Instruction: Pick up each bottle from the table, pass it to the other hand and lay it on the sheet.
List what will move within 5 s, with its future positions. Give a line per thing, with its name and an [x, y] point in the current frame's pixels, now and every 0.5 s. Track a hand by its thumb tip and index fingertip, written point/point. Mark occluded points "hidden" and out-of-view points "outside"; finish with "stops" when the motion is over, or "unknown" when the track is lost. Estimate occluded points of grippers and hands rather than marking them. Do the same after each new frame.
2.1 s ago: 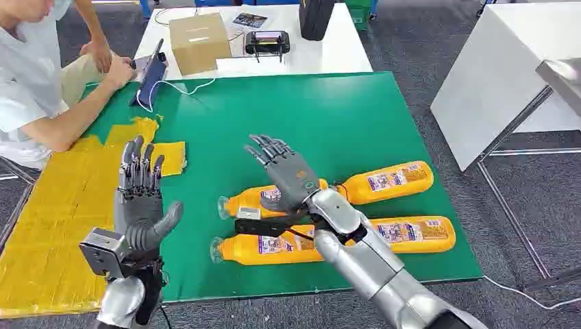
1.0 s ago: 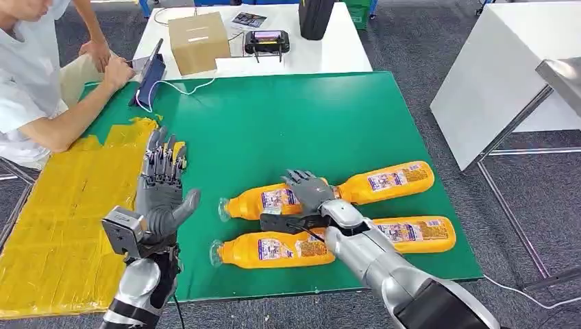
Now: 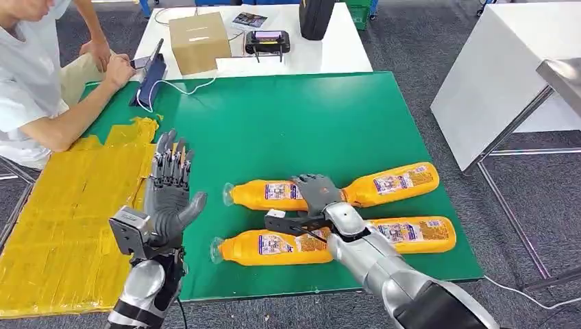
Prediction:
orange detergent bottle: [282, 195] [288, 153] [313, 147] [220, 198] [211, 210] [205, 210] [176, 187] [136, 186] [119, 198] [126, 200] [126, 200]
left robot hand: [202, 195]/[192, 151] [210, 206]/[196, 163] [219, 218]/[204, 168] [231, 223]/[215, 164] [227, 221]/[221, 180] [223, 220]/[216, 185] [207, 198]/[195, 161] [165, 196]/[164, 159] [154, 203]/[152, 167] [177, 195]/[165, 156] [188, 186]/[151, 145]
right robot hand: [298, 211]/[293, 177] [303, 186]/[314, 144] [308, 186]/[335, 147] [245, 233]/[249, 183] [231, 244]/[231, 194] [231, 254]/[227, 190] [243, 233]/[259, 166] [249, 229]/[257, 163] [253, 243]/[244, 182] [270, 256]/[250, 202] [289, 267]/[267, 219]
human hand on the left: [81, 52]/[100, 71] [81, 52]/[100, 71] [81, 52]/[100, 71] [81, 52]/[100, 71] [81, 52]/[100, 71] [70, 50]/[92, 69] [59, 68]/[78, 83] [65, 91]/[74, 103] outside outside outside

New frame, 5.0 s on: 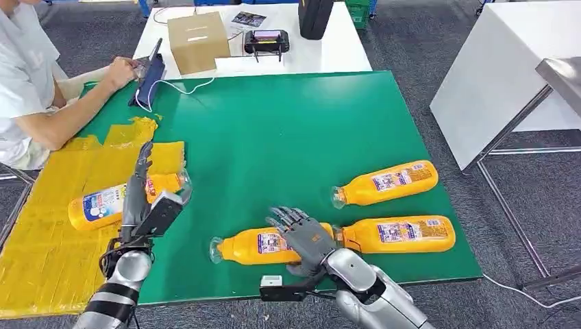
orange detergent bottle: [126, 200] [130, 197] [135, 195] [147, 164] [165, 115] [176, 85] stops
orange detergent bottle: [275, 244] [277, 238] [279, 232] [291, 211] [309, 181] [300, 170] [250, 188] [217, 206] [208, 210] [203, 212] [201, 208]
left robot hand: [188, 186]/[151, 145] [192, 190]/[154, 145] [197, 195]/[157, 145] [203, 202]/[164, 149] [209, 212]/[175, 155] [221, 222]/[193, 161] [236, 232]/[216, 165] [234, 235]/[217, 165] [228, 236]/[218, 177] [223, 236]/[217, 188] [221, 232]/[214, 184]
right robot hand: [289, 267]/[267, 219] [294, 260]/[276, 216] [299, 253]/[284, 212] [307, 237]/[304, 197] [318, 215]/[330, 173] [306, 209]/[327, 165] [262, 229]/[280, 182] [238, 242]/[249, 194] [231, 245]/[240, 197] [230, 251]/[239, 197] [235, 255]/[249, 192]
human hand on the right: [125, 61]/[142, 63] [124, 110]/[133, 125] [122, 159]/[124, 188] [120, 147]/[122, 173] [118, 94]/[124, 108] [118, 63]/[128, 68] [122, 62]/[134, 67] stops

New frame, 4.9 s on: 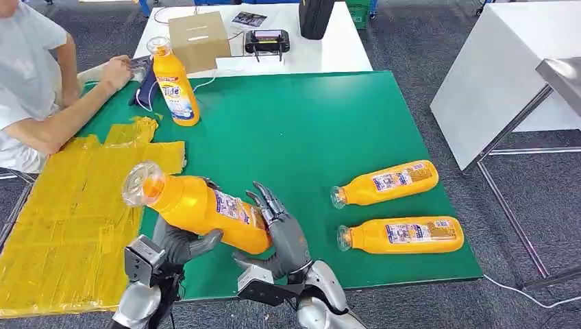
orange detergent bottle: [201, 209] [195, 198] [155, 172] [128, 191] [123, 190] [123, 188] [123, 188] [123, 188] [123, 188] [126, 187] [129, 186]
orange detergent bottle: [387, 184] [387, 184] [387, 184] [387, 184] [387, 184] [387, 184] [387, 184] [386, 183] [385, 183] [396, 181] [405, 188]
left robot hand: [220, 234]/[214, 185] [214, 220]/[206, 174] [171, 188]/[169, 148] [145, 200]/[147, 168] [144, 197]/[141, 157] [159, 187]/[142, 135] [179, 181]/[141, 129] [195, 192]/[158, 135] [212, 206]/[181, 145] [216, 207]/[186, 145] [219, 207]/[191, 148]
right robot hand: [234, 255]/[248, 192] [254, 247]/[280, 184] [321, 209]/[393, 152] [327, 202]/[404, 146] [319, 204]/[374, 145] [326, 201]/[342, 143] [370, 195]/[374, 147] [385, 196]/[388, 154] [392, 199]/[398, 163] [409, 196]/[411, 164] [416, 202]/[421, 175]

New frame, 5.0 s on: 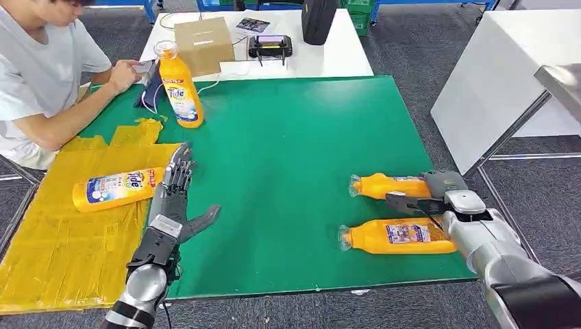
orange detergent bottle: [129, 186] [127, 187] [125, 188] [124, 189] [122, 190] [129, 128] [150, 103] [157, 101] [161, 101] stops
orange detergent bottle: [405, 188] [386, 169] [359, 158] [296, 175] [249, 200] [230, 219] [230, 222] [230, 225] [228, 229] [228, 231] [232, 228]
left robot hand: [219, 207]/[191, 148] [222, 215]/[193, 156] [225, 222]/[196, 162] [227, 223]/[201, 160] [227, 224]/[202, 156] [232, 232]/[208, 156] [241, 250]/[210, 193] [234, 252]/[211, 191] [222, 249]/[212, 177] [224, 251]/[216, 172] [237, 256]/[225, 175]
right robot hand: [416, 202]/[421, 175] [399, 191]/[404, 158] [367, 185]/[378, 149] [275, 200]/[313, 179] [228, 237]/[267, 208] [216, 259]/[249, 225] [222, 265]/[250, 227] [226, 265]/[251, 227] [229, 265]/[251, 227] [230, 264]/[253, 228] [232, 263]/[256, 227]
human hand on the right: [129, 64]/[144, 64] [125, 61]/[138, 62] [121, 58]/[133, 61] [119, 56]/[130, 62] [119, 149]/[110, 163] [114, 124]/[132, 150] [135, 110]/[164, 127] [132, 93]/[155, 104] [122, 71]/[136, 79] [119, 61]/[130, 65] [120, 59]/[132, 61]

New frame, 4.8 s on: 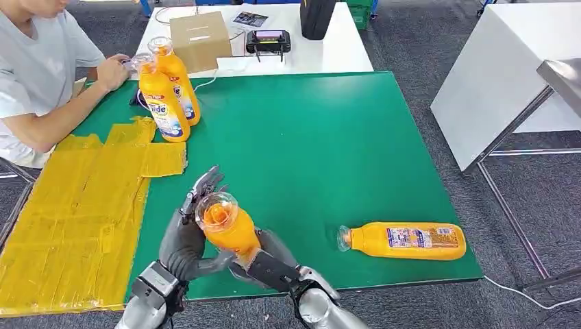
orange detergent bottle: [231, 230] [235, 225] [232, 225] [221, 221] [200, 211] [166, 191] [131, 171] [113, 187] [122, 177] [126, 173] [126, 173]
left robot hand: [232, 255]/[221, 173] [245, 257]/[231, 179] [241, 252]/[238, 196] [231, 245]/[227, 193] [214, 232]/[211, 185] [187, 208]/[188, 167] [160, 185]/[165, 149] [141, 197]/[146, 163] [147, 191]/[144, 145] [164, 193]/[141, 140] [183, 210]/[146, 152]
right robot hand: [231, 264]/[254, 228] [233, 263]/[259, 226] [234, 262]/[254, 223] [240, 253]/[261, 197] [256, 240]/[284, 175] [284, 222]/[331, 157] [313, 204]/[379, 140] [307, 205]/[371, 137] [298, 209]/[346, 141] [308, 236]/[327, 175] [336, 252]/[346, 201]

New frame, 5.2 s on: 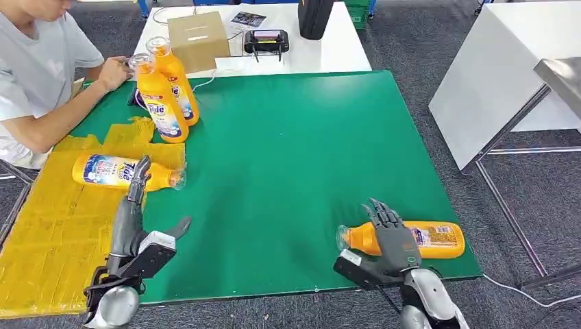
orange detergent bottle: [126, 173] [126, 173] [129, 169] [135, 163] [136, 138] [132, 86] [139, 67] [145, 69] stops
orange detergent bottle: [404, 240] [409, 230] [412, 223] [414, 218] [406, 209] [383, 197] [357, 178] [306, 184] [263, 203] [254, 211] [245, 218]
left robot hand: [189, 219]/[149, 159] [199, 222]/[159, 163] [207, 222]/[168, 163] [213, 220]/[175, 161] [216, 222]/[182, 163] [217, 231]/[187, 171] [234, 245]/[212, 178] [250, 252]/[234, 177] [255, 252]/[241, 174] stops
right robot hand: [350, 252]/[363, 204] [379, 249]/[398, 200] [394, 244]/[413, 198] [401, 238]/[414, 198] [398, 230]/[407, 193] [382, 220]/[388, 179] [346, 199]/[372, 175] [292, 207]/[326, 189] [254, 228]/[282, 206] [248, 236]/[274, 210] [242, 244]/[266, 215]
human hand on the right: [118, 60]/[130, 62] [112, 55]/[124, 57] [118, 78]/[124, 85] [132, 118]/[128, 136] [136, 126]/[132, 147] [125, 87]/[138, 97] [125, 75]/[143, 81] [121, 70]/[137, 74] [115, 62]/[128, 66] stops

